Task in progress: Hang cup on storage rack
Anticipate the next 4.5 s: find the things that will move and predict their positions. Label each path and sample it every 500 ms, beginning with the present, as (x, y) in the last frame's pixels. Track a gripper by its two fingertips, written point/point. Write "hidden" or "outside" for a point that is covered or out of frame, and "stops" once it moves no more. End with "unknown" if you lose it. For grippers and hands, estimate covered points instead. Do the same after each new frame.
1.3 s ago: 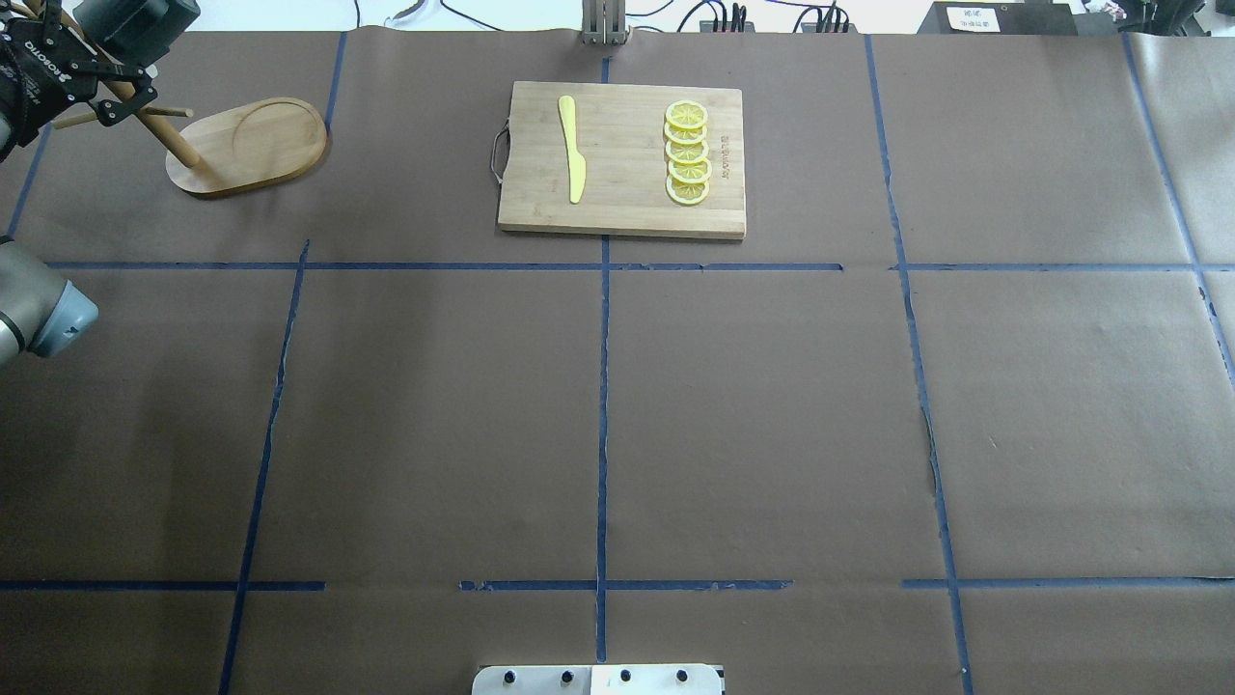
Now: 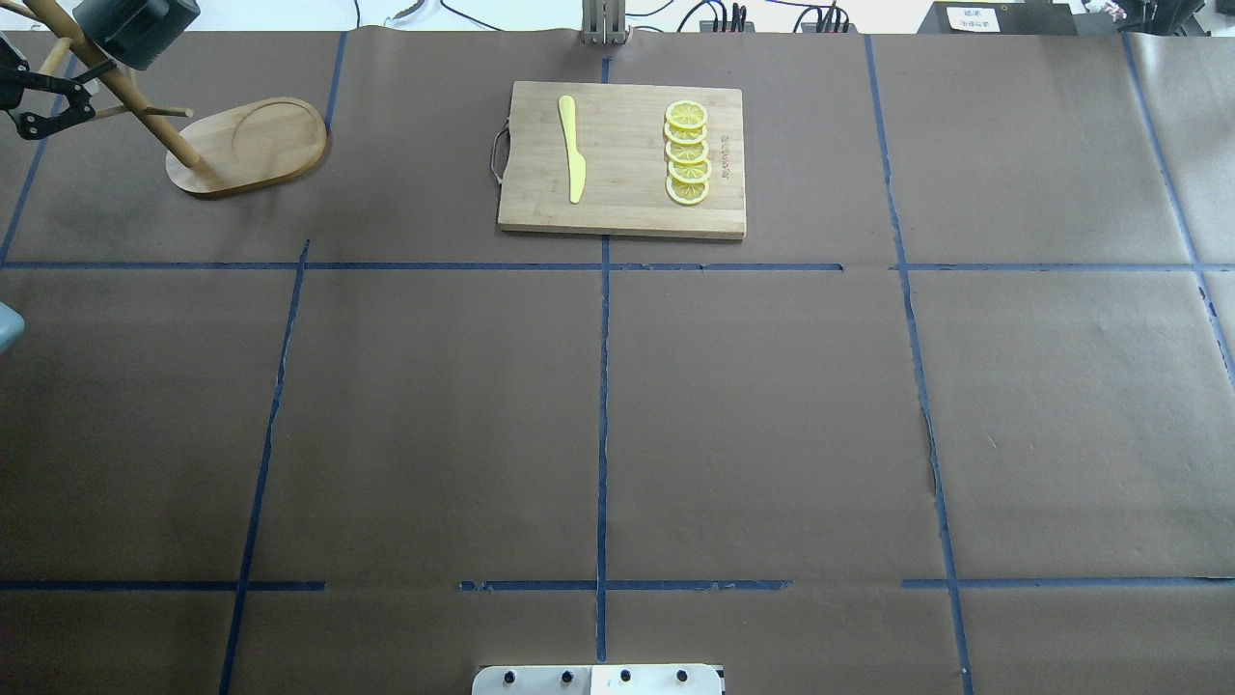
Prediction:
robot's left gripper: (111, 59)/outside outside outside outside outside outside outside stops

